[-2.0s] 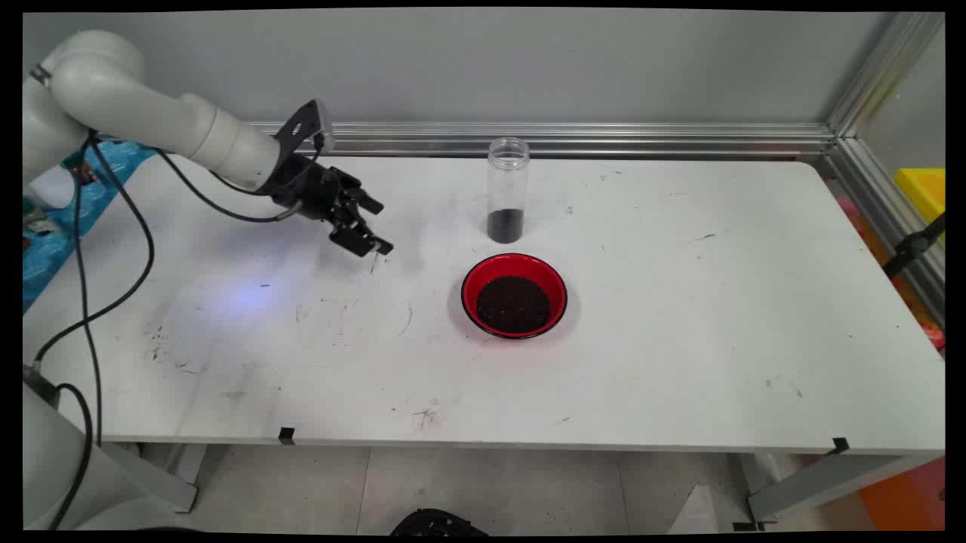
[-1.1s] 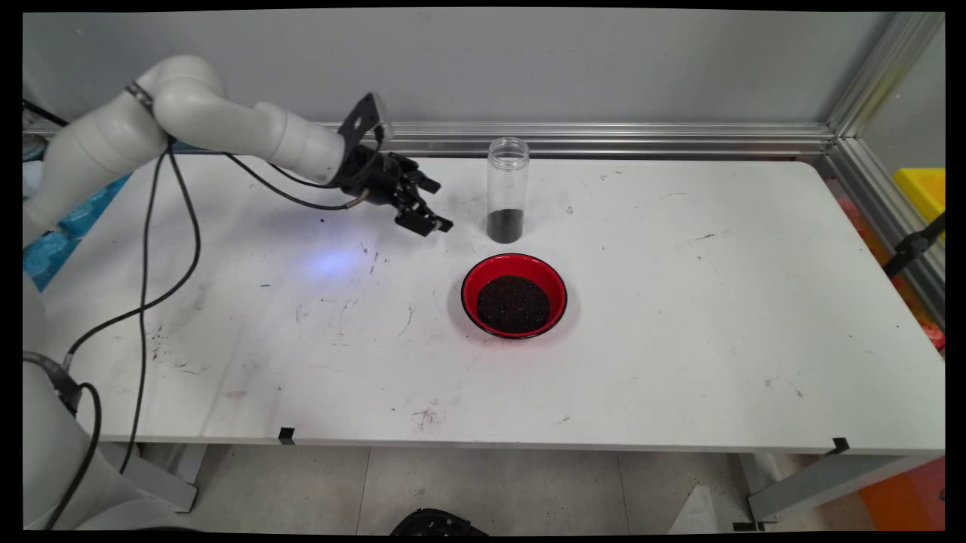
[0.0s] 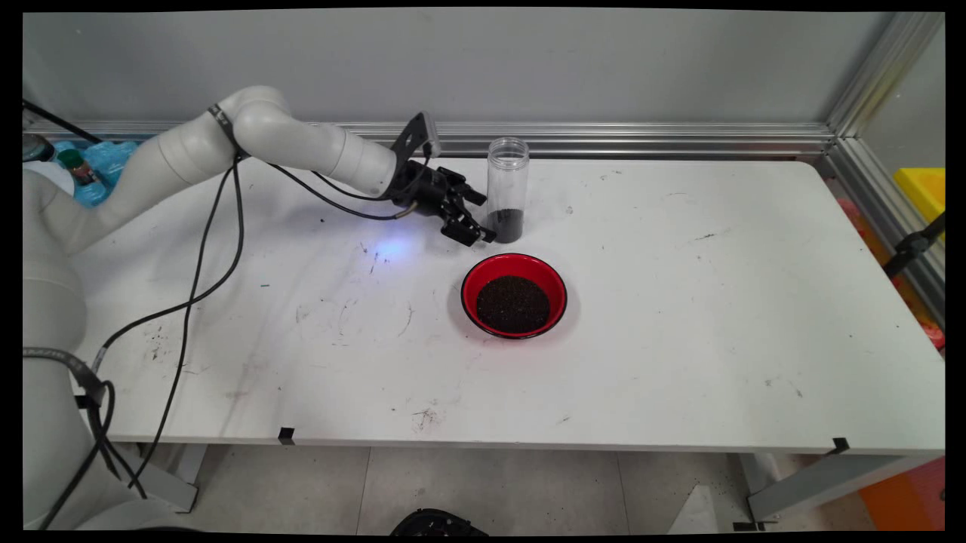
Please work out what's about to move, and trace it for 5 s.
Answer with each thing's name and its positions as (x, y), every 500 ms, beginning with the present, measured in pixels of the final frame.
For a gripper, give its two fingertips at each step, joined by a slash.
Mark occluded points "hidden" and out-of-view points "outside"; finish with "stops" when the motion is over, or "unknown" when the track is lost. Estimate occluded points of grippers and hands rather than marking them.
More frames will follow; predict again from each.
clear plastic jar: (507, 190) (507, 190) (509, 190) (510, 183) (509, 160) (507, 137) (502, 136) (498, 149) (497, 164) (499, 174) (505, 179)
black robot gripper: (492, 237)/(483, 201) (501, 240)/(492, 205) (508, 235)/(500, 210) (509, 228)/(501, 202) (507, 208)/(500, 180) (502, 189)/(496, 158) (494, 181)/(492, 144) (489, 180)/(494, 138) (489, 176)/(502, 137) (495, 169)/(514, 136) (504, 164)/(526, 132)

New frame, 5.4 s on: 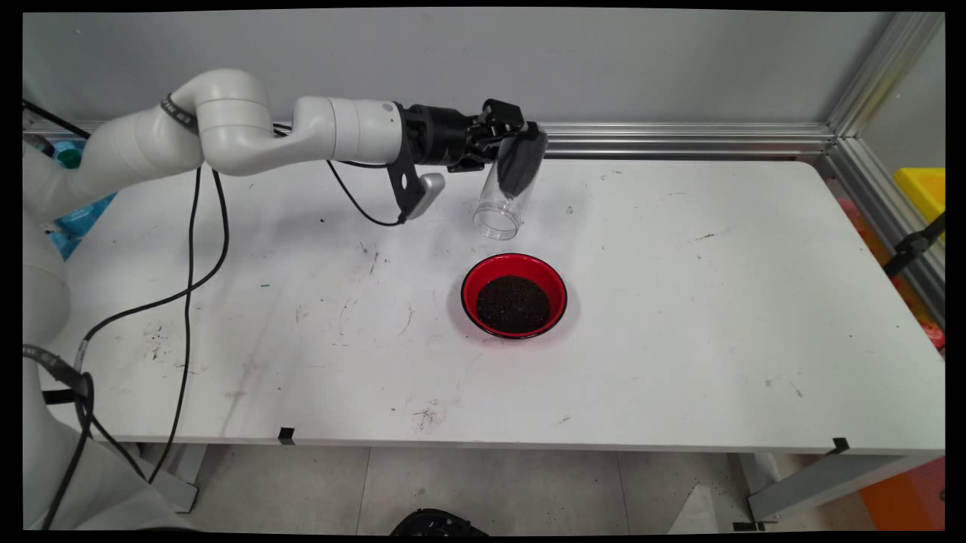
clear plastic jar: (510, 183) (522, 187) (537, 189) (541, 198) (543, 208) (544, 212) (547, 209) stops
black robot gripper: (512, 160)/(536, 130) (530, 157)/(549, 133) (549, 154)/(565, 134) (557, 161)/(570, 143) (563, 169)/(574, 153) (567, 171)/(578, 157) (571, 168)/(582, 156) (575, 164)/(584, 154) stops

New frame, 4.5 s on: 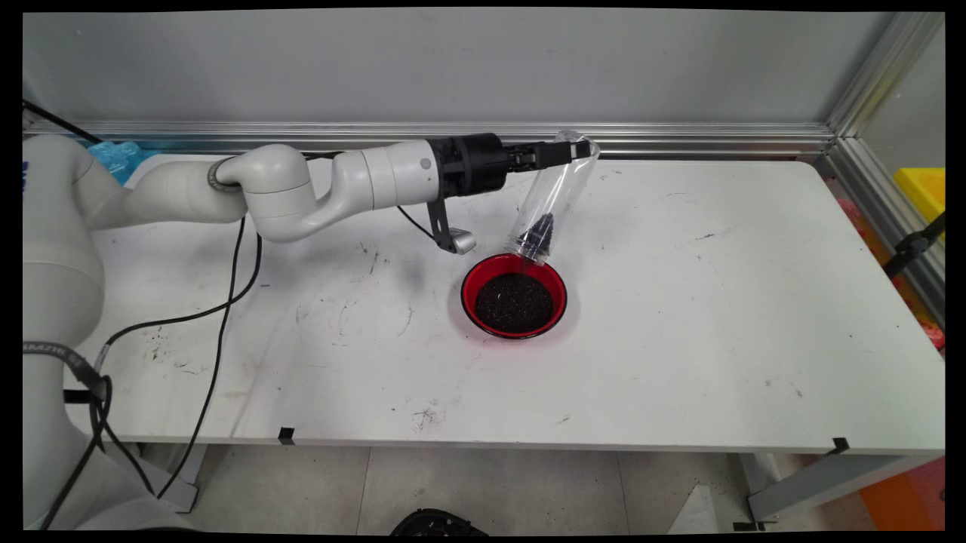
clear plastic jar: (554, 199) (550, 202) (546, 205) (538, 209) (530, 203) (526, 188) (527, 172) (526, 144) (513, 137) (508, 151) (504, 164)
black robot gripper: (581, 158)/(590, 148) (574, 162)/(585, 148) (568, 165)/(580, 149) (553, 172)/(568, 152) (528, 176)/(549, 149) (513, 178)/(534, 144) (510, 186)/(522, 145) (511, 186)/(512, 145) (506, 190)/(501, 155) (504, 205)/(495, 174) (503, 217)/(493, 189)

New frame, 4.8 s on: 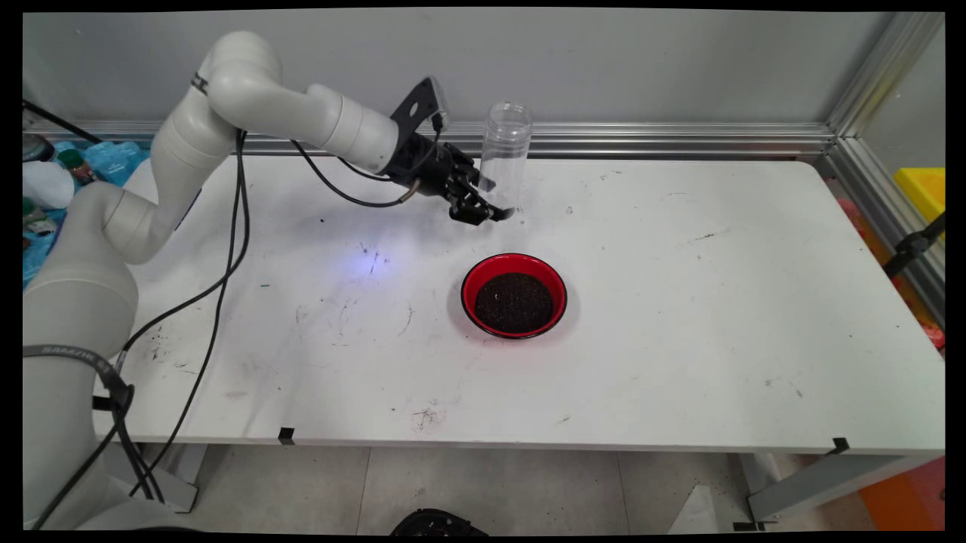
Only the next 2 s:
clear plastic jar: (504, 160) (505, 169) (506, 178) (506, 183) (507, 189)
black robot gripper: (503, 214)/(492, 186) (504, 221)/(494, 194) (505, 228)/(496, 203) (506, 233)/(497, 207) (507, 238)/(499, 212)

